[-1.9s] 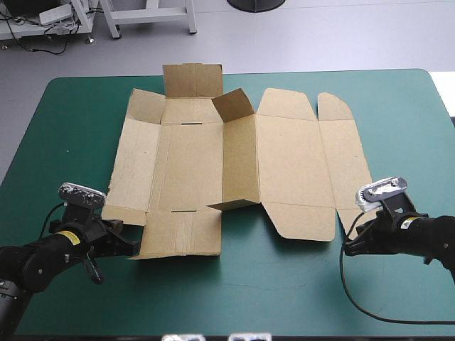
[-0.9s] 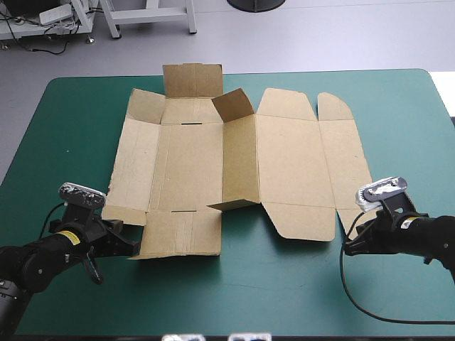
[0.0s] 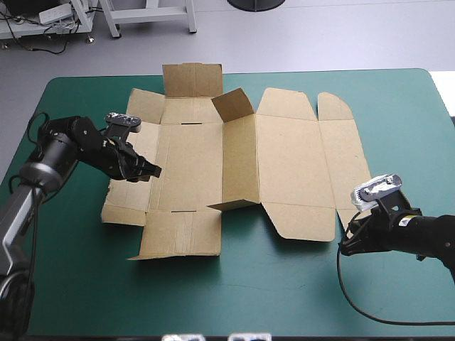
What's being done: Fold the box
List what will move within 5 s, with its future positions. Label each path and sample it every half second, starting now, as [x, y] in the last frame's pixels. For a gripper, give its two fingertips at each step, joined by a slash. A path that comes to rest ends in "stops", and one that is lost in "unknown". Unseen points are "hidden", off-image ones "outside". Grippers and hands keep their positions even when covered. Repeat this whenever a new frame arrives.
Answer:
brown cardboard box: [235, 163] [235, 163] [235, 163] [236, 162] [238, 157] [236, 135] [231, 157] [227, 219] [228, 230] [230, 225] [232, 220]
left gripper: [151, 178]/[147, 167] [112, 165]/[107, 160] [121, 175]/[111, 180] [139, 178]/[131, 179] [147, 164]/[142, 164] [145, 125]/[142, 124] [158, 117]/[155, 115] [182, 139]/[182, 135] [193, 141]/[193, 136] [199, 136]/[199, 132] [205, 131]/[205, 127]
right gripper: [343, 249]/[350, 227] [342, 247]/[350, 224] [342, 246]/[350, 224] [342, 246]/[350, 224] [342, 246]/[349, 223] [343, 235]/[350, 211] [348, 209]/[358, 183] [357, 178]/[372, 149] [351, 155]/[366, 131] [340, 134]/[353, 118] [328, 113]/[340, 105]

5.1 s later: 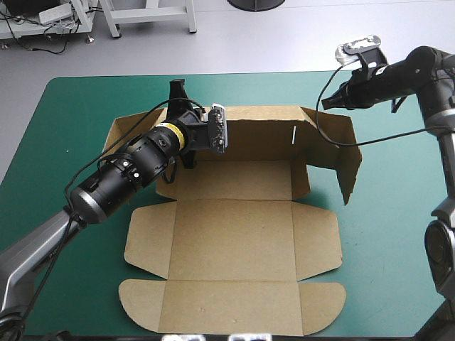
brown cardboard box: [232, 218] [231, 224] [230, 223] [228, 221] [227, 223] [227, 224] [228, 224] [230, 224] [229, 226] [221, 225] [224, 226]
left gripper: [206, 130]/[206, 126] [208, 145]/[208, 141] [207, 141]/[207, 137] [206, 136]/[206, 132] [206, 140]/[206, 136] [206, 144]/[206, 139] [212, 145]/[212, 141] [218, 147]/[218, 143] [221, 144]/[221, 140] [226, 138]/[226, 134] [224, 142]/[224, 137]
right gripper: [325, 108]/[337, 102] [321, 120]/[337, 114] [319, 137]/[335, 136] [318, 144]/[333, 144] [311, 155]/[326, 166] [305, 167]/[319, 187] [294, 171]/[311, 186] [284, 174]/[304, 184] [279, 179]/[300, 186] [280, 182]/[300, 186] [285, 175]/[300, 180]

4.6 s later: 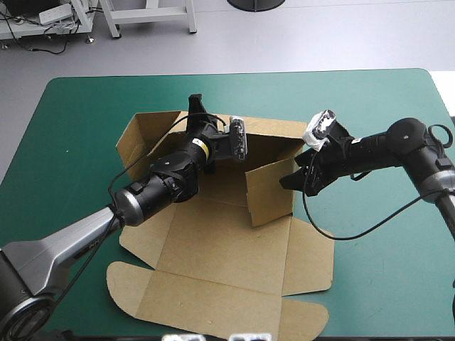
brown cardboard box: [220, 225] [225, 226] [230, 228] [233, 228] [234, 227] [234, 227] [236, 228] [237, 229] [247, 238] [255, 234] [257, 216]
left gripper: [227, 137]/[227, 133] [223, 142]/[223, 138] [220, 148]/[220, 142] [220, 155]/[218, 146] [223, 164]/[218, 149] [226, 173]/[218, 153] [198, 173]/[184, 148] [124, 152]/[110, 133] [81, 140]/[71, 128] [76, 140]/[66, 128] [77, 139]/[68, 127]
right gripper: [280, 183]/[301, 185] [286, 174]/[300, 179] [291, 166]/[300, 172] [292, 160]/[297, 168] [289, 155]/[293, 165] [286, 151]/[288, 162] [287, 149]/[288, 161] [291, 153]/[292, 163] [304, 168]/[308, 172] [303, 157]/[309, 158] [285, 121]/[292, 122]

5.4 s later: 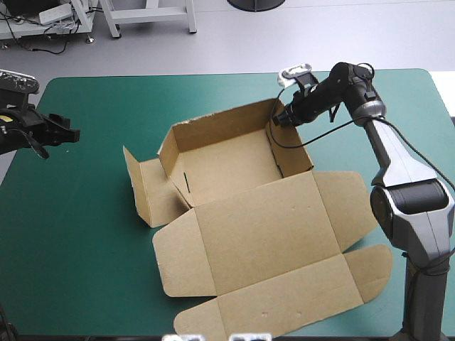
brown cardboard box: [257, 221] [256, 227] [256, 227] [258, 226] [265, 218] [269, 201] [268, 177] [268, 163] [279, 156] [279, 153] [272, 155]
left gripper: [78, 139]/[69, 127] [80, 138]/[71, 126] [81, 138]/[73, 126] [83, 137]/[76, 125] [85, 137]/[79, 124] [95, 140]/[89, 129] [120, 147]/[116, 141] [147, 130]/[146, 127] [187, 126]/[187, 123] [191, 130]/[190, 125] [192, 128]/[192, 123]
right gripper: [277, 121]/[284, 124] [278, 113]/[293, 114] [284, 157]/[300, 152] [288, 158]/[297, 155] [297, 147]/[305, 145] [311, 131]/[318, 130] [318, 111]/[326, 112] [319, 97]/[327, 98] [322, 91]/[330, 92] [316, 90]/[324, 91] [304, 91]/[312, 92]

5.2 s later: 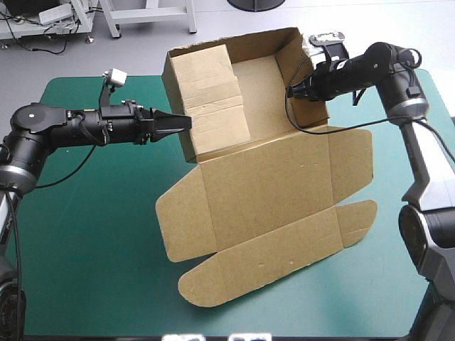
brown cardboard box: [264, 158] [240, 164] [238, 174] [239, 198] [238, 227] [239, 240] [241, 242] stops
left gripper: [191, 126]/[191, 120] [179, 115]/[171, 121] [183, 117]/[169, 128] [184, 138]/[172, 145] [183, 162]/[174, 165] [183, 169]/[173, 170] [183, 164]/[169, 166] [183, 160]/[165, 161] [153, 198]/[139, 191] [121, 237]/[111, 223] [99, 268]/[92, 248]
right gripper: [296, 93]/[304, 94] [280, 98]/[289, 99] [279, 106]/[288, 107] [282, 133]/[291, 132] [286, 163]/[295, 162] [289, 175]/[299, 172] [290, 175]/[302, 170] [291, 174]/[306, 168] [288, 171]/[304, 167] [286, 169]/[303, 167] [284, 170]/[301, 168]

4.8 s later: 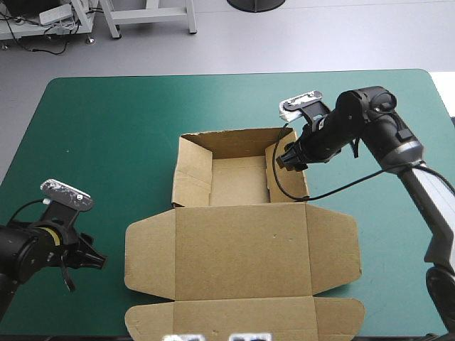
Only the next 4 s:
brown cardboard box: [243, 245] [247, 247] [278, 240] [343, 191] [368, 188] [370, 185] stops
left gripper: [100, 264]/[92, 244] [97, 275]/[90, 254] [97, 276]/[89, 255] [97, 275]/[89, 255] [96, 275]/[87, 254] [96, 274]/[88, 253] [99, 271]/[91, 250] [105, 270]/[97, 250] [114, 268]/[107, 248]
right gripper: [284, 167]/[302, 167] [283, 175]/[297, 171] [302, 163]/[311, 160] [373, 121]/[381, 120] [421, 131]/[430, 131] [420, 99]/[437, 100] [388, 113]/[405, 112] [360, 216]/[369, 198] [360, 266]/[363, 247]

